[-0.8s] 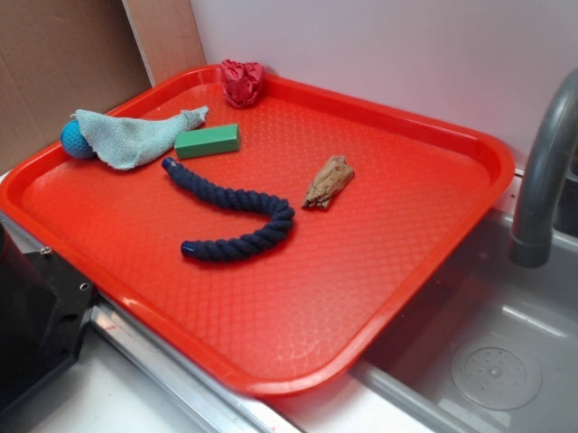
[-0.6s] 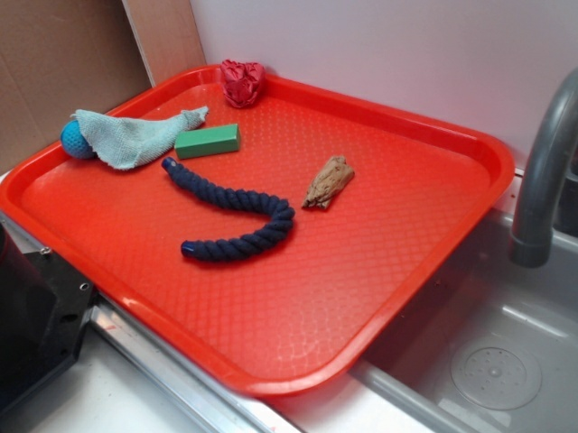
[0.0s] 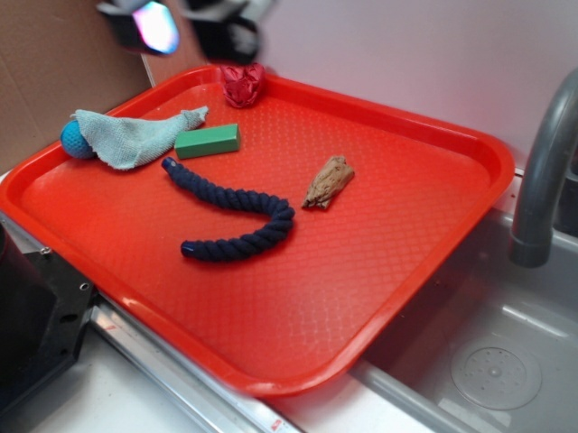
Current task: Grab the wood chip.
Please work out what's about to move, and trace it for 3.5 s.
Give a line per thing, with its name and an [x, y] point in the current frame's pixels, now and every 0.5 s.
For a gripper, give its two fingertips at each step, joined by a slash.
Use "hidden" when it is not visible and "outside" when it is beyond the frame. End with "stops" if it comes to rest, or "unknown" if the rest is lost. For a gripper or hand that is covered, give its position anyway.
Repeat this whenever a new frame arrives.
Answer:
brown wood chip: [329, 183] [329, 183] [329, 183] [329, 183] [329, 183] [275, 133] [222, 83] [179, 42]
dark blue rope: [237, 214] [237, 214] [237, 214] [237, 214] [237, 214] [231, 217] [224, 220] [219, 223]
robot's right gripper: [152, 52]/[218, 59] [259, 123]/[329, 133] [269, 129]/[338, 140] [306, 151]/[373, 164] [305, 178]/[368, 194] [295, 188]/[331, 196] [240, 110]/[275, 116] [167, 20]/[201, 28]

